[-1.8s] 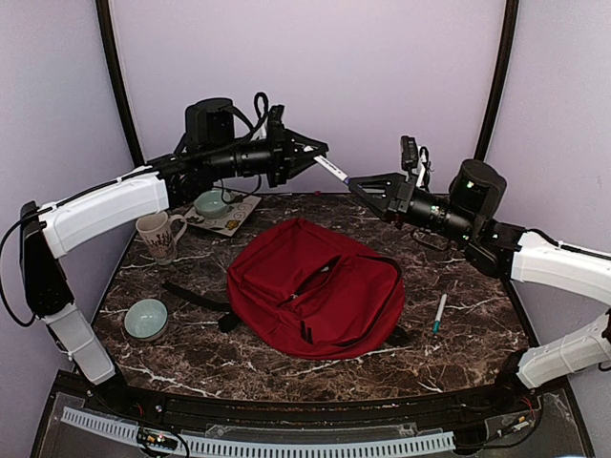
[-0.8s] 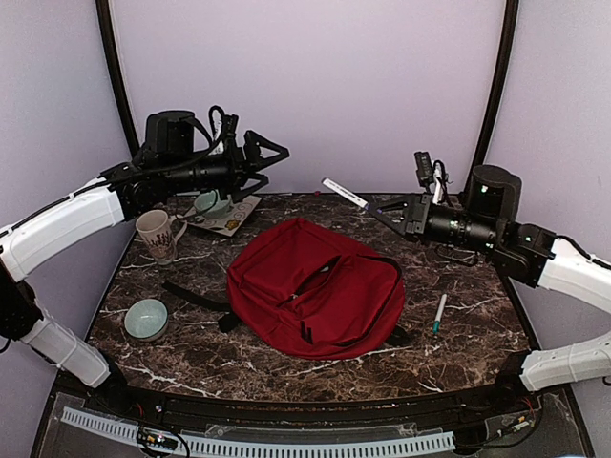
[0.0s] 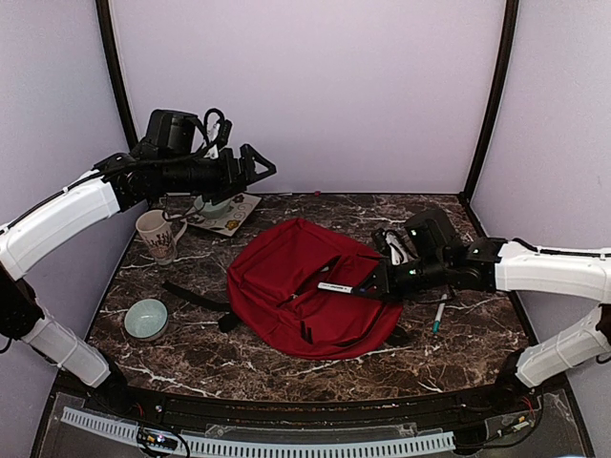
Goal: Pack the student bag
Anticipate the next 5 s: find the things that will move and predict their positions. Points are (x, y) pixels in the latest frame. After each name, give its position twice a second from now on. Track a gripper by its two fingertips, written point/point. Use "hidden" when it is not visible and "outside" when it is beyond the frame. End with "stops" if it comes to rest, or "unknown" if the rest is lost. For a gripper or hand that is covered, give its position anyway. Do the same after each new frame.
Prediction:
white marker with purple cap: (343, 288) (333, 280) (331, 286) (323, 282) (313, 278) (297, 275) hidden hidden hidden hidden hidden
robot's left gripper: (246, 186)/(274, 170) (244, 187)/(272, 171) (243, 188)/(272, 173) (241, 187)/(271, 173) (240, 180)/(270, 167) (248, 173)/(278, 160) (249, 175)/(279, 163) (245, 177)/(275, 165) (235, 189)/(264, 176) (214, 222)/(243, 213) (215, 253)/(244, 254)
robot's right gripper: (355, 292)/(358, 293) (342, 282)/(345, 282) (340, 287)/(343, 288) (329, 277)/(332, 277) (321, 277)/(323, 276) (310, 271)/(312, 270) (299, 275)/(301, 274) (298, 275)/(306, 274) (317, 259)/(332, 260) (353, 241)/(375, 244) (388, 273)/(418, 281)

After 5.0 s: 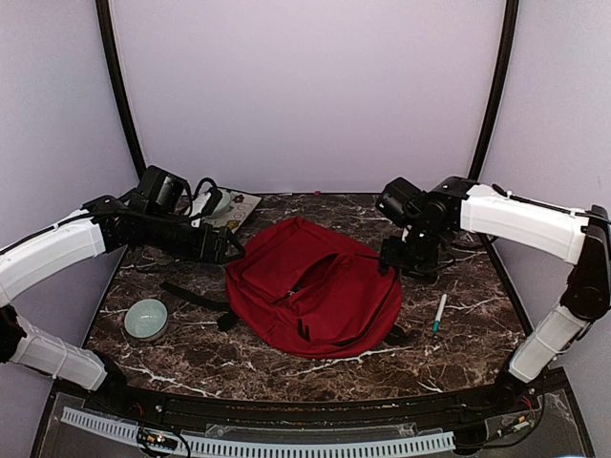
white marker with teal cap: (439, 313) (439, 313) (439, 313) (437, 312) (431, 243) (390, 221) (358, 228) (350, 243) (353, 233) (353, 217) (347, 188)
robot's left gripper: (215, 252)/(244, 253) (214, 244)/(245, 243) (222, 219)/(254, 214) (234, 213)/(264, 215) (254, 205)/(278, 206) (276, 190)/(284, 189) (321, 198)/(322, 192) (344, 215)/(345, 214) (345, 210)/(345, 210) (338, 189)/(339, 188) (328, 160)/(328, 156)
robot's right gripper: (383, 273)/(414, 280) (438, 301)/(458, 309) (434, 310)/(441, 312) (436, 310)/(438, 311) (428, 239)/(430, 239) (383, 209)/(385, 209) (355, 229)/(357, 229) (346, 242)/(347, 241) (342, 234)/(346, 233) (346, 217)/(375, 218) (378, 182)/(402, 194)

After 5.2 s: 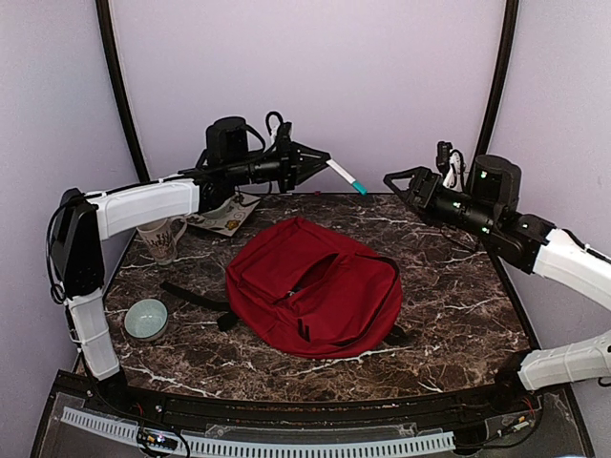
white marker with teal cap: (345, 175) (346, 177) (347, 173) (352, 186) (359, 202) (356, 235) (350, 275) (339, 277) (328, 271) (335, 278) (330, 276)
robot's left gripper: (327, 162)/(328, 159) (328, 169)/(329, 165) (328, 164)/(329, 160) (304, 174)/(319, 144) (255, 154)/(285, 139) (234, 156)/(269, 151) (224, 171)/(259, 169) (222, 172)/(257, 170) stops
robot's right gripper: (384, 179)/(398, 194) (356, 177)/(360, 187) (358, 179)/(359, 181) (361, 179)/(363, 181) (372, 203)/(375, 204) (359, 244)/(362, 245) (358, 280)/(361, 280) (348, 282)/(351, 282) (335, 272)/(338, 272) (343, 279)/(346, 279) (336, 276)/(339, 276)

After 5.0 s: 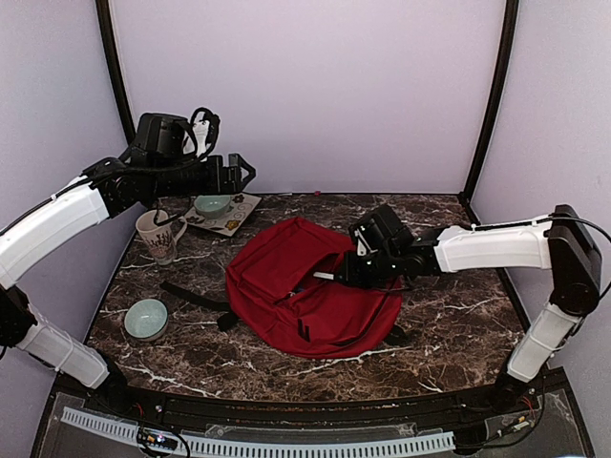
white marker with teal cap: (330, 277) (320, 263) hidden hidden hidden hidden hidden hidden hidden hidden hidden
robot's left gripper: (219, 175)/(253, 173) (219, 176)/(253, 174) (225, 183)/(259, 181) (236, 190)/(269, 189) (236, 194)/(269, 192) (236, 206)/(269, 206) (233, 209)/(266, 210) (224, 208)/(257, 209) (201, 214)/(237, 215) (180, 220)/(217, 220) (179, 224)/(216, 223)
robot's right gripper: (337, 277)/(340, 278) (324, 263)/(327, 265) (307, 263)/(310, 264) (298, 264)/(302, 265) (300, 252)/(311, 254) (321, 247)/(339, 246) (353, 220)/(384, 229) (319, 248)/(349, 239) (277, 312)/(294, 281) (271, 318)/(282, 285) (274, 302)/(279, 285)

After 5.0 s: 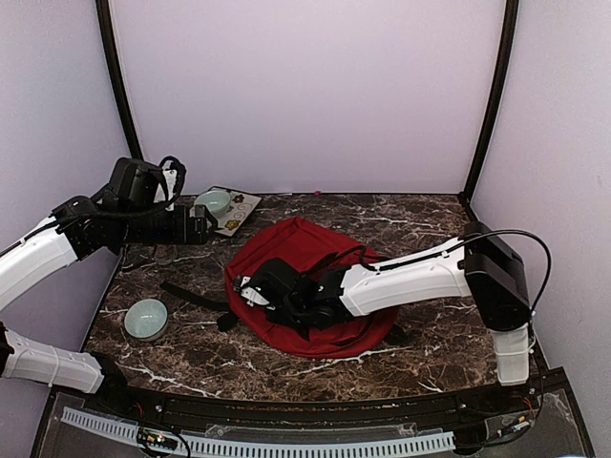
robot's left gripper: (179, 224)/(216, 224) (187, 232)/(222, 232) (199, 238)/(230, 241) (236, 280)/(261, 291) (249, 290)/(268, 311) (258, 300)/(271, 322) (270, 303)/(278, 319) (284, 295)/(292, 308) (289, 293)/(291, 295) (282, 298)/(283, 299) (272, 307)/(272, 308)
robot's right gripper: (273, 301)/(278, 286) (275, 294)/(275, 294) (294, 263)/(294, 263) (293, 264)/(293, 264) (287, 264)/(287, 264) (286, 264)/(286, 264) (286, 266)/(286, 266) (285, 268)/(285, 268) (285, 270)/(285, 270) (295, 264)/(295, 264) (305, 260)/(305, 260)

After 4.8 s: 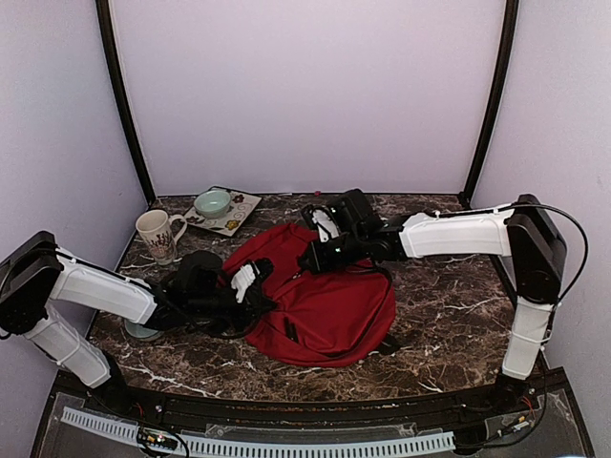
red backpack: (311, 296) (310, 298) (315, 299) (327, 307) (322, 308) (320, 308) stops
robot's left gripper: (274, 304)/(275, 305) (271, 309)/(271, 310) (278, 308)/(279, 309) (283, 307)/(283, 308) (271, 306)/(272, 307) (269, 306)/(270, 307) (260, 294)/(275, 315) (241, 242)/(264, 264) (180, 223)/(213, 243) (161, 238)/(191, 248) (147, 251)/(179, 258)
robot's right gripper: (301, 262)/(301, 262) (317, 255)/(317, 255) (334, 256)/(334, 256) (350, 262)/(350, 262) (344, 264)/(344, 264) (346, 260)/(346, 260) (308, 248)/(319, 249) (319, 197)/(334, 197) (429, 159)/(462, 163) (440, 227)/(476, 225) (451, 233)/(485, 230)

